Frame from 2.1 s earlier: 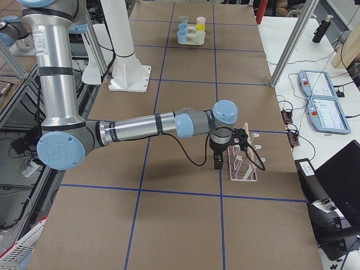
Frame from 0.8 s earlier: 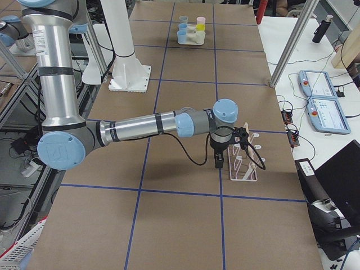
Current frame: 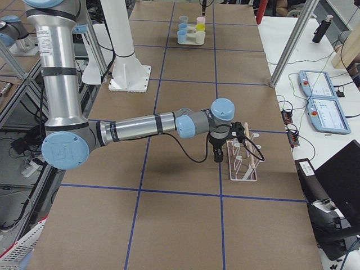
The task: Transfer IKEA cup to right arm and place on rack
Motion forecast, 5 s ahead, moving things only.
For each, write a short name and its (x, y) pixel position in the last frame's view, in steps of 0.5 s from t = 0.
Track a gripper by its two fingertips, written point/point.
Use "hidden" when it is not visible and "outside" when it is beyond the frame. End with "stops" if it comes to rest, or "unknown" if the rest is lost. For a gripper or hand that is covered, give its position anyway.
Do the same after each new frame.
pink cup: (201, 21) (201, 21) (202, 19) (206, 11) (210, 5) (211, 11) (208, 23) (204, 30) (200, 24) (196, 18) (193, 16)
robot's left gripper: (201, 13)/(200, 17) (199, 17)/(198, 21) (198, 20)/(198, 21) (203, 10)/(203, 10) (207, 1)/(207, 1) (208, 7)/(208, 7) (205, 22)/(205, 22) (200, 30)/(200, 30) (196, 24)/(196, 23) (191, 21)/(191, 21) (187, 20)/(188, 20)
robot's right gripper: (213, 143)/(216, 160) (212, 143)/(216, 159) (211, 142)/(215, 159) (212, 140)/(216, 156) (211, 124)/(215, 139) (210, 93)/(212, 107) (210, 72)/(210, 87) (208, 49)/(205, 65) (196, 28)/(195, 43) (194, 19)/(193, 34) (194, 17)/(193, 32)

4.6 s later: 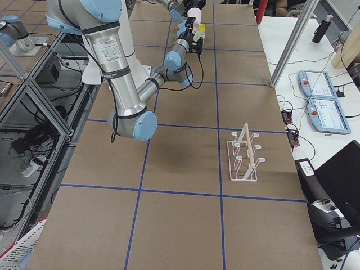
pink cup: (195, 16) (193, 16) (192, 16) (191, 16) (191, 17) (195, 22) (199, 26) hidden hidden hidden (236, 126)
robot's left gripper: (190, 21)/(190, 21) (187, 20)/(188, 20) (187, 20)/(187, 20) (185, 21)/(185, 21) (185, 20)/(185, 20) (185, 21)/(188, 17) (188, 24)/(197, 12) (194, 31)/(202, 20) (198, 37)/(206, 27) (199, 39)/(206, 30) (199, 41)/(207, 32)
robot's right gripper: (194, 18)/(193, 33) (194, 17)/(193, 32) (192, 15)/(191, 30) (192, 15)/(191, 29) (192, 15)/(191, 27) (192, 16)/(192, 27) (194, 17)/(194, 28) (212, 42)/(213, 54) (233, 74)/(236, 86) (241, 106)/(248, 116) (231, 120)/(238, 129)

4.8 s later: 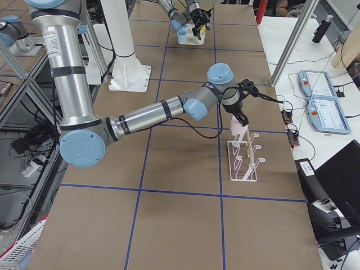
pink cup: (237, 125) (235, 127) (233, 128) (231, 130) (231, 133) (232, 137) (232, 139) stops
robot's left gripper: (199, 40)/(207, 31) (199, 42)/(207, 33) (199, 43)/(207, 34) (200, 43)/(207, 34) (200, 43)/(207, 34) (200, 43)/(207, 34) (201, 43)/(207, 35) (205, 34)/(208, 30) (210, 14)/(211, 12) (198, 10)/(198, 12) (185, 11)/(185, 14)
robot's right gripper: (236, 115)/(244, 125) (226, 121)/(232, 131) (227, 120)/(234, 129) (232, 121)/(239, 130) (233, 123)/(240, 132) (231, 122)/(239, 134) (231, 118)/(240, 130) (225, 101)/(230, 114) (219, 93)/(223, 106) (216, 92)/(219, 105) (214, 91)/(218, 104)

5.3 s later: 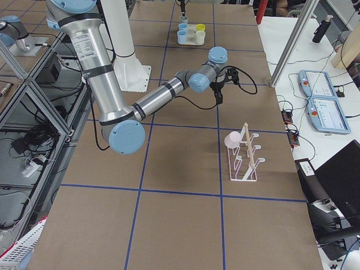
grey cup: (183, 20) (184, 19) (185, 18) (194, 18) (206, 17) (215, 19) (211, 30) (209, 23) (206, 15) (204, 12) (203, 11)
robot's left gripper: (182, 14)/(181, 18) (182, 20)/(182, 22) (182, 20)/(182, 20) (188, 10)/(188, 10) (204, 8)/(204, 8) (212, 22)/(212, 22) (207, 34)/(207, 34) (200, 29)/(200, 28) (199, 20)/(199, 19) stops
robot's right gripper: (214, 91)/(218, 104) (213, 91)/(217, 104) (213, 92)/(216, 105) (213, 89)/(218, 102) (216, 79)/(218, 92) (217, 57)/(216, 72) (212, 35)/(209, 52) (205, 16)/(204, 33) (202, 12)/(201, 29) (200, 9)/(199, 26) (200, 6)/(199, 23)

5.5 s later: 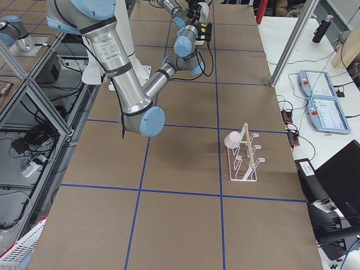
grey cup: (202, 11) (202, 11) (202, 11) (201, 11) (201, 11) (201, 11) (201, 16) (201, 22) (216, 57) (227, 90) (232, 114)
robot's left gripper: (196, 18)/(196, 17) (196, 18)/(196, 17) (196, 18)/(196, 17) (195, 18)/(196, 17) (195, 17)/(195, 17) (195, 18)/(195, 17) (191, 21)/(200, 12) (196, 27)/(205, 14) (201, 30)/(209, 18) (202, 33)/(211, 21) (203, 34)/(211, 22)
robot's right gripper: (200, 6)/(199, 23) (200, 7)/(200, 23) (200, 7)/(200, 22) (201, 7)/(200, 23) (201, 7)/(201, 22) (201, 8)/(201, 20) (201, 9)/(201, 21) (201, 19)/(202, 31) (210, 51)/(212, 63) (232, 81)/(235, 93) (235, 118)/(240, 130)

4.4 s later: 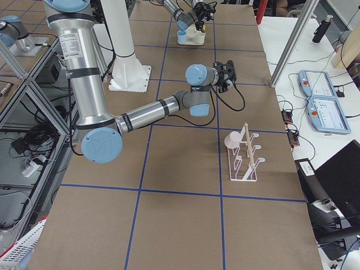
grey cup: (226, 83) (230, 107) (235, 132) (237, 145) (238, 145) (238, 145) (238, 146) (238, 148) (237, 149) (236, 150) (235, 151)
robot's left gripper: (202, 32)/(210, 20) (203, 34)/(211, 22) (203, 35)/(211, 24) (203, 36)/(211, 24) (202, 36)/(211, 24) (202, 36)/(211, 25) (202, 36)/(211, 25) (202, 36)/(211, 24) (203, 35)/(211, 24) (206, 35)/(211, 25) (218, 19)/(220, 13)
robot's right gripper: (226, 72)/(228, 85) (236, 108)/(241, 120) (236, 129)/(241, 140) (237, 136)/(242, 147) (238, 135)/(243, 146) (239, 134)/(244, 145) (238, 138)/(242, 148) (237, 138)/(241, 148) (238, 136)/(244, 149) (241, 129)/(247, 143) (237, 111)/(241, 126)

